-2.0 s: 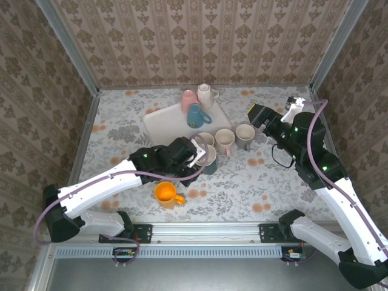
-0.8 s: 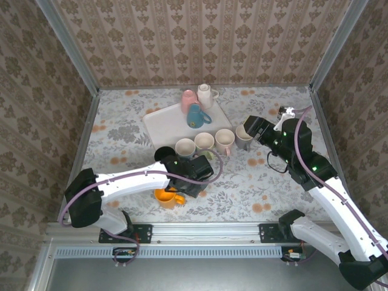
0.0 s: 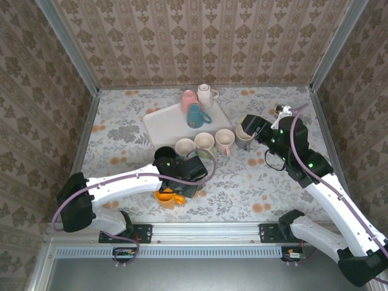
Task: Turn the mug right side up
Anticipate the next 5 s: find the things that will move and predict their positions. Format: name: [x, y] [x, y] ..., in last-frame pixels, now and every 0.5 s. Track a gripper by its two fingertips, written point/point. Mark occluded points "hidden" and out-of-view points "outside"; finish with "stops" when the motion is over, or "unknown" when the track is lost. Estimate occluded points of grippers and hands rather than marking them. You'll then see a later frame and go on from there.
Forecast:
blue floral mug: [196, 116] [196, 116] [196, 116] [196, 116] [196, 116] [196, 116] [195, 116] [191, 89] [218, 71] [230, 72] [235, 77]
robot's left gripper: [183, 185]/[191, 189] [180, 165]/[188, 168] [159, 129]/[169, 130] [157, 131]/[168, 132] [161, 130]/[171, 131] [161, 130]/[171, 130] [161, 130]/[171, 131] [157, 127]/[168, 128] [170, 117]/[182, 119] [209, 109]/[213, 110] [220, 97]/[220, 98]
robot's right gripper: [245, 118]/[259, 125] [238, 118]/[252, 124] [208, 103]/[224, 101] [192, 116]/[206, 107] [188, 114]/[201, 104] [190, 119]/[200, 111] [190, 118]/[198, 112] [186, 95]/[195, 89] [224, 62]/[231, 69] [244, 68]/[242, 78] [245, 75]/[242, 85]

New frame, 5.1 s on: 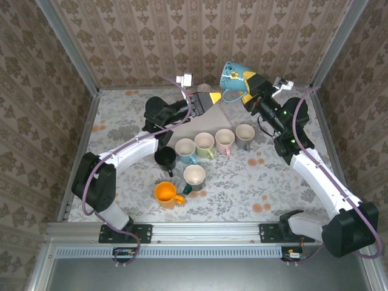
blue floral mug: [236, 78] [238, 77] [237, 78] [234, 79] [232, 81] [230, 89] [233, 129] [232, 163] [223, 170] [218, 172] [218, 172]
robot's left gripper: [221, 95]/[220, 96] [222, 92]/[222, 93] [217, 100]/[218, 101] [226, 97]/[226, 98] [229, 96]/[229, 96] [227, 100]/[227, 101] [225, 135]/[226, 137] [218, 175]/[220, 178] [215, 175]/[218, 177] [212, 174]/[215, 176] [210, 173]/[216, 176]
robot's right gripper: [244, 76]/[241, 86] [246, 75]/[243, 85] [247, 75]/[243, 85] [243, 77]/[239, 87] [239, 79]/[236, 89] [237, 82]/[237, 94] [268, 91]/[281, 102] [271, 100]/[286, 112] [266, 107]/[282, 118] [263, 109]/[280, 119] [263, 110]/[279, 121]

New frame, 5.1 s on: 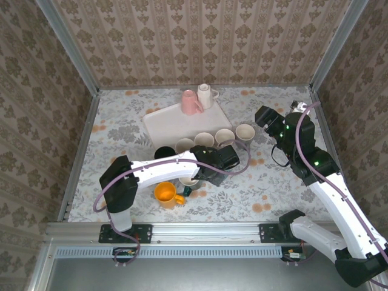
tall pink mug: [190, 102] [190, 102] [190, 102] [190, 102] [190, 102] [190, 102] [190, 102] [189, 104] [177, 109] [170, 115] [171, 119]
robot's left gripper: [210, 173]/[216, 176] [211, 170]/[216, 174] [206, 164]/[211, 167] [189, 149]/[195, 151] [161, 120]/[174, 120] [173, 97]/[192, 92] [174, 101]/[192, 94] [178, 103]/[194, 96] [168, 106]/[181, 102] [162, 113]/[176, 109] [162, 117]/[176, 113]
robot's right gripper: [262, 110]/[279, 120] [262, 109]/[278, 120] [257, 111]/[273, 121] [235, 123]/[251, 128] [213, 111]/[230, 110] [223, 121]/[241, 121] [228, 130]/[246, 130] [226, 130]/[243, 130] [223, 132]/[240, 132] [221, 134]/[237, 134] [219, 136]/[235, 135]

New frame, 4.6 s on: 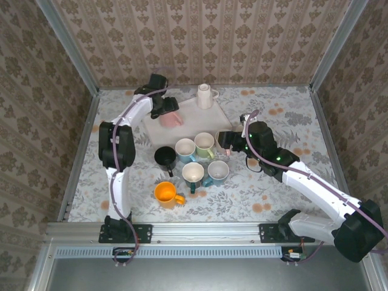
tall pink mug: [169, 116] [171, 120] [171, 120] [170, 120] [167, 107] [166, 93] [171, 96] [175, 98] [188, 101] [219, 113] [244, 137]
robot's left gripper: [161, 113]/[174, 109] [160, 118]/[177, 113] [157, 112]/[176, 107] [162, 120]/[174, 116] [155, 117]/[168, 112] [161, 89]/[170, 86] [172, 93]/[175, 98] [172, 96]/[176, 104] [171, 96]/[178, 106] [152, 95]/[168, 98] [149, 108]/[164, 105]
robot's right gripper: [221, 134]/[237, 134] [219, 136]/[235, 135] [218, 136]/[234, 136] [217, 138]/[233, 137] [214, 136]/[229, 135] [207, 120]/[219, 120] [195, 104]/[199, 111] [185, 106]/[187, 112] [184, 111]/[185, 113] [215, 121]/[217, 121] [254, 149]/[258, 148]

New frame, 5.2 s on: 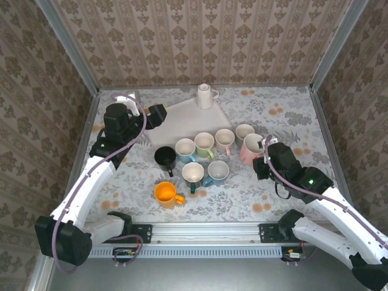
tall pink mug: [252, 150] [245, 158] [241, 162] [239, 163] stops
robot's left gripper: [148, 110]/[163, 107] [144, 118]/[162, 114] [147, 118]/[165, 115] [148, 119]/[166, 115] [148, 119]/[166, 116] [149, 123]/[167, 119] stops
robot's right gripper: [256, 160]/[259, 159] [250, 170]/[253, 169] [243, 172]/[246, 171] [239, 173]/[245, 172] [239, 167]/[253, 165] [217, 124]/[235, 119] [202, 89]/[218, 84] [193, 93]/[210, 87] [198, 90]/[211, 86] [200, 91]/[209, 89] [203, 90]/[214, 91]

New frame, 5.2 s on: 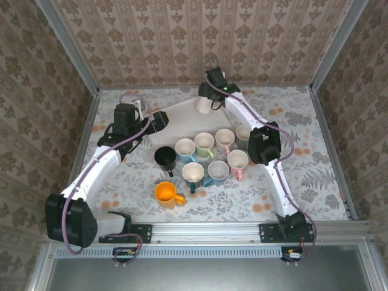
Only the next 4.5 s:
white faceted mug: [207, 101] [210, 88] [207, 77] [196, 72] [190, 74] [189, 76] [188, 77] [211, 107] [228, 144] [239, 181]
robot's left gripper: [148, 123]/[165, 117] [152, 122]/[169, 117] [176, 99]/[187, 102] [185, 88]/[193, 97] [189, 86]/[193, 93] [187, 86]/[190, 92] [188, 87]/[189, 89] [197, 100]/[200, 102] [227, 157]/[228, 160] [225, 186]/[226, 190]
robot's right gripper: [204, 90]/[216, 92] [220, 74]/[227, 85] [218, 66]/[218, 80] [205, 61]/[203, 76] [201, 61]/[200, 76] [199, 66]/[198, 82] [202, 59]/[200, 83] [263, 71]/[274, 92] [315, 89]/[333, 111] [289, 109]/[311, 124]

